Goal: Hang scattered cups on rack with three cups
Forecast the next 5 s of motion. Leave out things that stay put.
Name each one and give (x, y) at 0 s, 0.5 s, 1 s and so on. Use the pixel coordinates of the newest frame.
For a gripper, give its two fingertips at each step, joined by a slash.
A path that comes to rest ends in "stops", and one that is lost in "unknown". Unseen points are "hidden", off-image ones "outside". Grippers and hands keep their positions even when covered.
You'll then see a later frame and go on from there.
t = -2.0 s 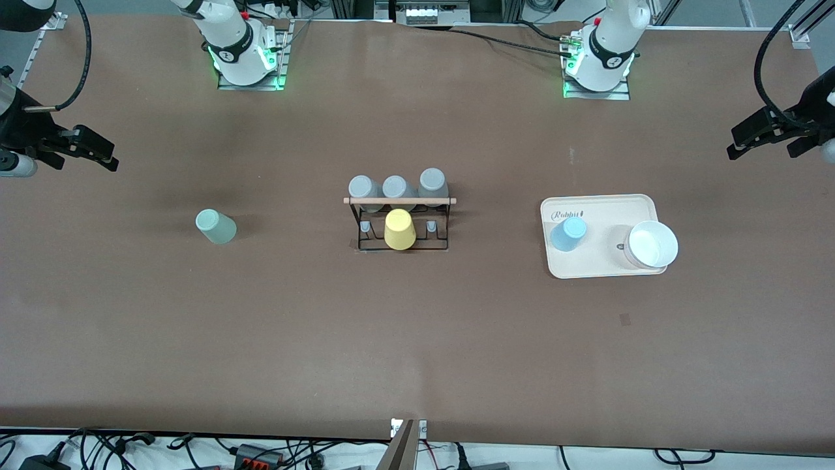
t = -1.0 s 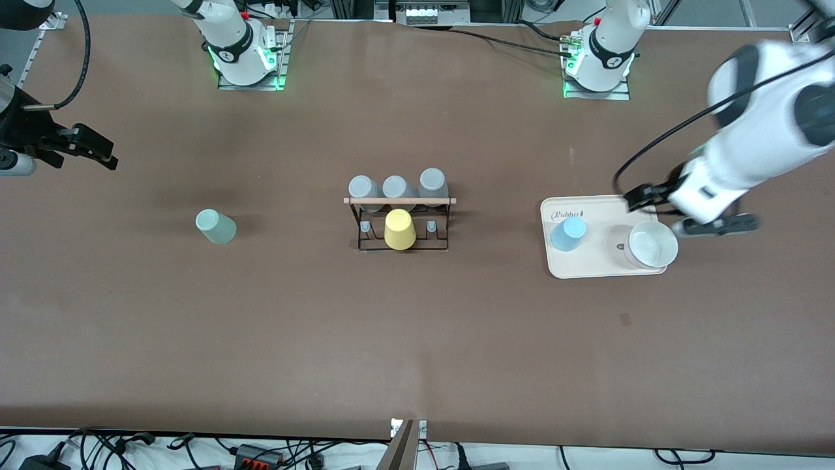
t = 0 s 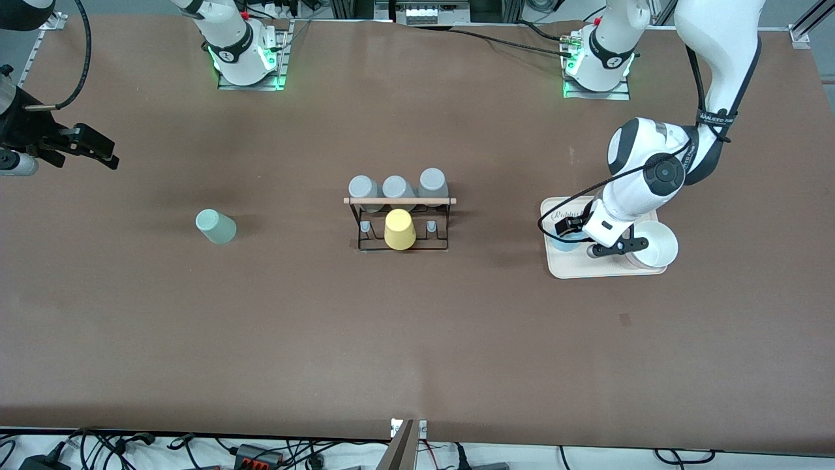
light blue cup: (568, 234) (568, 234) (570, 240) (544, 245) (489, 233) (441, 227) (433, 227) stops
robot's left gripper: (562, 234)/(594, 228) (564, 233)/(585, 229) (567, 237)/(589, 233) (544, 244)/(568, 236) (479, 230)/(502, 217) (428, 223)/(450, 210) (427, 228)/(447, 214) (424, 236)/(444, 222) (422, 240)/(450, 220) (519, 267)/(549, 237) (609, 263)/(645, 236)
robot's right gripper: (64, 163)/(114, 165) (64, 162)/(114, 164) (64, 162)/(114, 164) (64, 162)/(114, 164) (60, 162)/(111, 164) (62, 160)/(112, 163) (62, 160)/(112, 163) (62, 160)/(112, 163) (64, 162)/(114, 164) (81, 172)/(129, 173) (152, 215)/(194, 212)

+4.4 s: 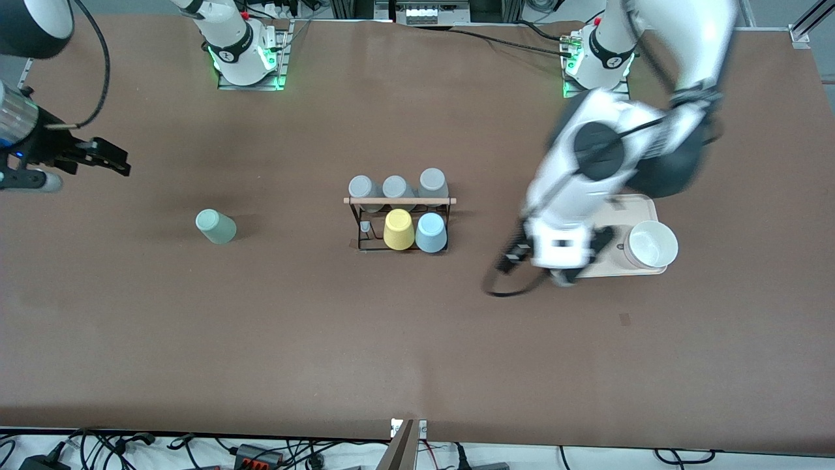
mint green cup: (215, 226) (215, 226) (215, 226) (215, 226) (215, 226) (215, 226) (215, 226) (217, 228) (231, 235) (317, 231) (361, 230)
robot's left gripper: (504, 266)/(534, 237) (598, 264)/(632, 236) (669, 220)/(715, 203) (710, 165)/(764, 161) (718, 157)/(772, 155) (733, 146)/(789, 143) stops
robot's right gripper: (77, 169)/(126, 171) (147, 210)/(189, 208) (161, 229)/(201, 228) (175, 236)/(211, 236) (183, 234)/(218, 234) (189, 226)/(223, 227) (194, 223)/(226, 223) (193, 225)/(217, 225) (211, 229)/(238, 230) (300, 220)/(328, 225) (343, 217)/(370, 224)

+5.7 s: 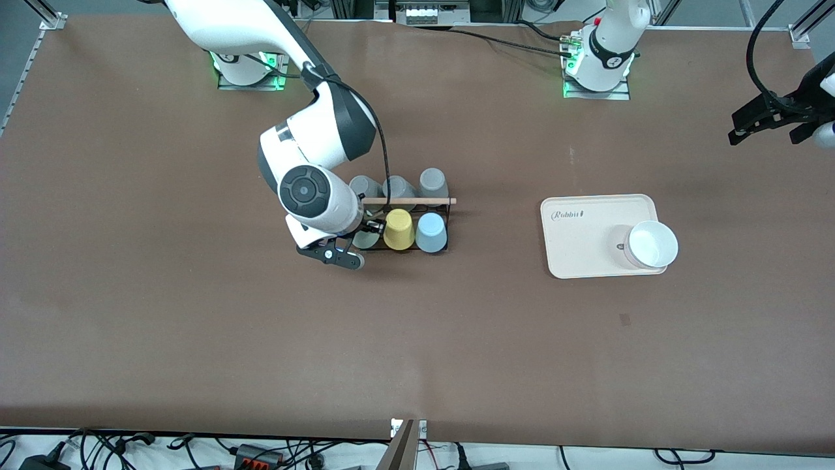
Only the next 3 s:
robot's right gripper: (347, 221)/(372, 229) (345, 220)/(378, 230) (315, 225)/(353, 241) (195, 251)/(234, 267) (92, 253)/(138, 263) (29, 232)/(80, 237) (43, 210)/(94, 212)

